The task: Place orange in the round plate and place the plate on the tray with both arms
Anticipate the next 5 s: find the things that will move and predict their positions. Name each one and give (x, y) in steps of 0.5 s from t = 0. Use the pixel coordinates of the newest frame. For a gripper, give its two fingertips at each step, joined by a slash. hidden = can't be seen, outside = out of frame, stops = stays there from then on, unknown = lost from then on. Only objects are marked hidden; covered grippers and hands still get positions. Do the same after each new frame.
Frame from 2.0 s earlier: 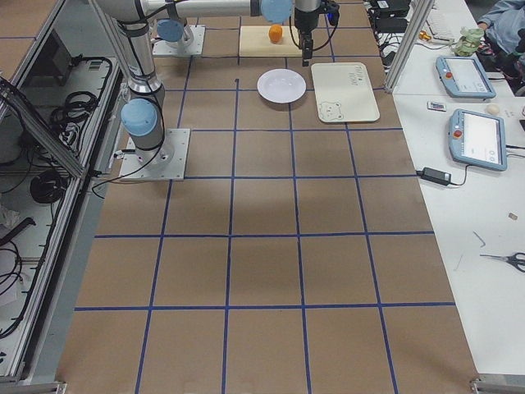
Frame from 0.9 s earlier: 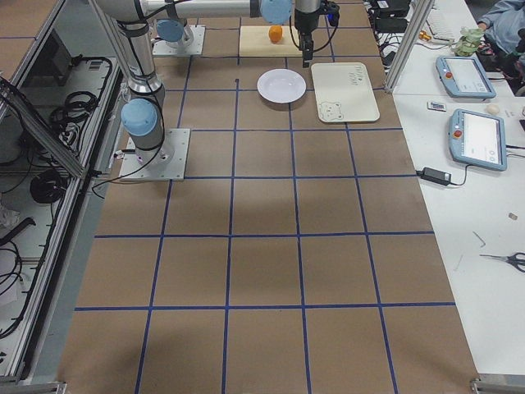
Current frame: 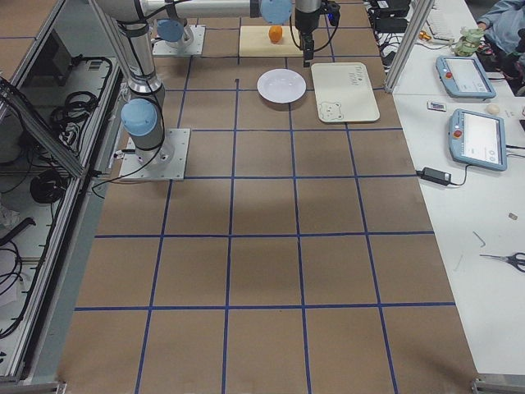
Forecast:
orange: (276, 34) (276, 34) (276, 34) (276, 34) (276, 34) (276, 34) (277, 33) (278, 32) (286, 39) (295, 49) (296, 60)
left gripper: outside outside outside (280, 27)/(272, 19) (279, 31)/(273, 24) (278, 34)/(273, 28) (279, 36)/(274, 30) (281, 35)/(276, 29) (289, 42)/(283, 36) (298, 52)/(292, 46) (300, 62)/(293, 55)

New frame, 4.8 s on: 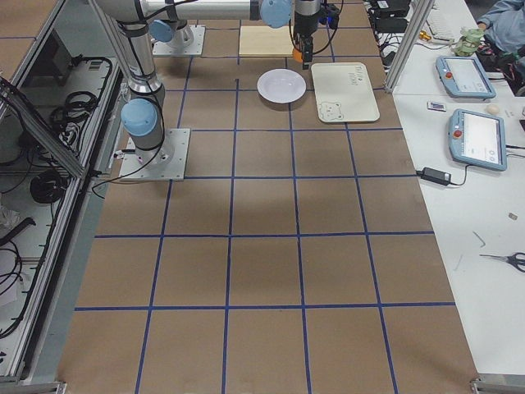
orange: (299, 54) (293, 67) (287, 80) (285, 85) hidden hidden hidden hidden hidden hidden hidden
white round plate: (281, 85) (281, 85) (281, 85) (281, 85) (281, 85) (281, 85) (281, 85) (281, 85) (281, 85) (287, 83) (293, 80)
left gripper: (303, 57)/(296, 51) (298, 67)/(290, 60) (293, 77)/(284, 69) outside outside outside outside outside outside outside outside
right gripper: (306, 69)/(305, 62) (306, 70)/(305, 63) (305, 71)/(304, 64) (304, 77)/(303, 69) (300, 86)/(299, 78) (292, 98)/(292, 88) (285, 109)/(285, 98) (282, 111)/(282, 101) (281, 108)/(281, 101) (286, 104)/(286, 98) (292, 100)/(292, 95)

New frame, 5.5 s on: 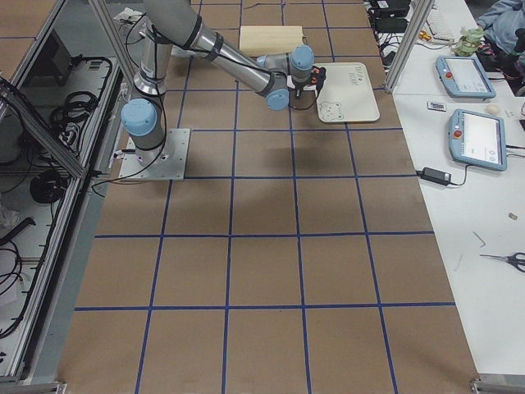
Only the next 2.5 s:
orange: (308, 76) hidden hidden hidden (354, 83) (353, 82)
white round plate: (299, 77) (314, 79) (330, 81) (345, 83) stops
right gripper: (298, 97)/(298, 92) (313, 99)/(313, 94) (329, 100)/(329, 95) (343, 102)/(343, 96) (342, 97)/(341, 88) (318, 76)/(317, 68)

